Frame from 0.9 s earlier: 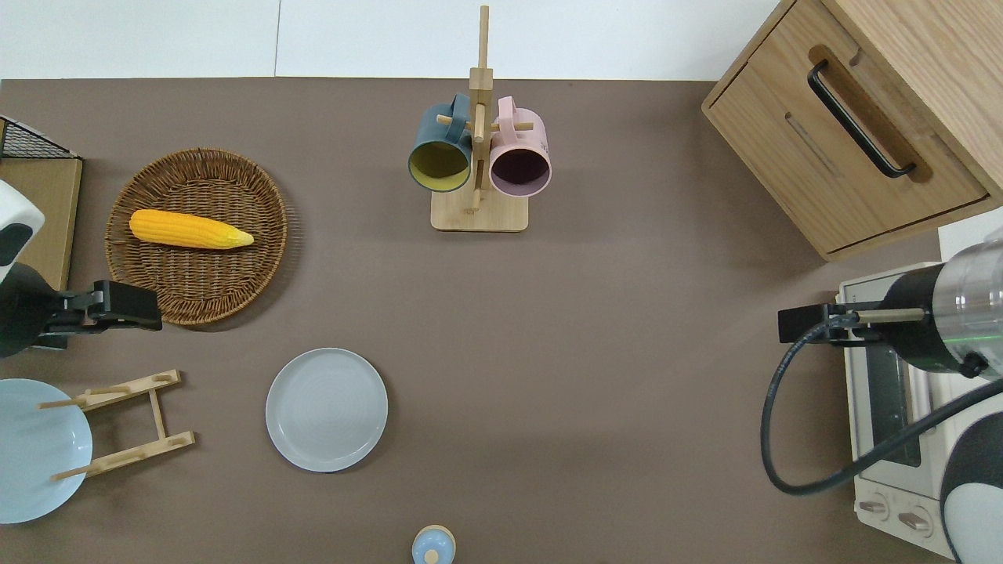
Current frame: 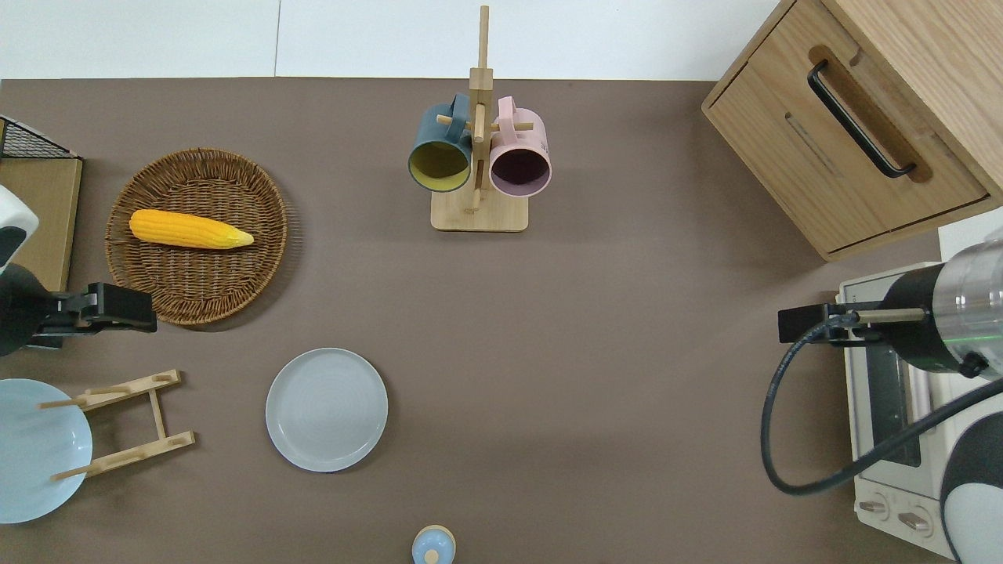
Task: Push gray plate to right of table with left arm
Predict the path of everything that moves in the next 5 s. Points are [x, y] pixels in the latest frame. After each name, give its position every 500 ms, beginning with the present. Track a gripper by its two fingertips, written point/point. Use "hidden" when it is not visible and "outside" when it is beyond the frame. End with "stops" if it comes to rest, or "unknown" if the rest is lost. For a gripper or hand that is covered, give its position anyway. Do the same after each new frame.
gray plate: [326, 409] [326, 409] [326, 409] [326, 409] [326, 409] [326, 409] [326, 409] [326, 409] [329, 409] [351, 407] [372, 405]
robot's left gripper: [152, 323]/[63, 339] [151, 341]/[68, 352] [183, 374]/[111, 384] [211, 387]/[145, 396] [242, 409]/[183, 418] [273, 422]/[222, 433] [280, 423]/[237, 433] [283, 423]/[248, 431] [276, 422]/[269, 424] [282, 420]/[280, 421] [309, 421]/[308, 422]

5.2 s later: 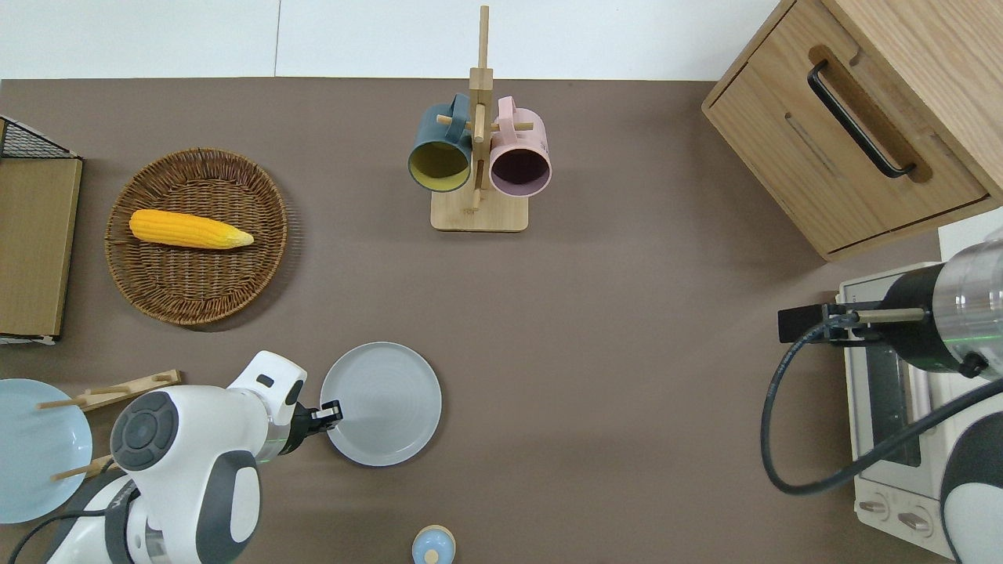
gray plate: [381, 404] [429, 409] [487, 412] [535, 407] [569, 409] [591, 409] stops
robot's left gripper: [330, 423]/[328, 423] [376, 429]/[375, 430] [435, 435]/[433, 435] [482, 429]/[481, 429] [518, 430]/[516, 430] [541, 430]/[539, 431] [559, 421]/[530, 433] [550, 408]/[499, 433] [451, 385]/[395, 409] [332, 358]/[264, 374] [225, 358]/[146, 366]

